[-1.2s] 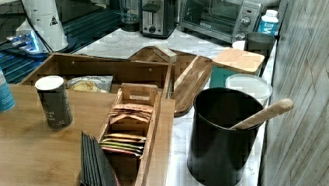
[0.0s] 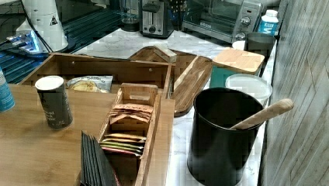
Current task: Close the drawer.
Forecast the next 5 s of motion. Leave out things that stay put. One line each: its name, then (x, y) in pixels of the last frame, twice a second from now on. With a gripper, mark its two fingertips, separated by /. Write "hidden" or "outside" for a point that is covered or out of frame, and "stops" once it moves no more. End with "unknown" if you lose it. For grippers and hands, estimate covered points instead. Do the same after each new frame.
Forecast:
black robot gripper: (178, 30)/(180, 29) (171, 35)/(173, 34) (159, 42)/(161, 41) (146, 50)/(148, 48) (138, 56)/(140, 54) (131, 61)/(133, 60) (124, 67)/(126, 65) (119, 76)/(121, 74) (115, 86)/(117, 84) (112, 97)/(114, 94) (111, 99)/(113, 97)

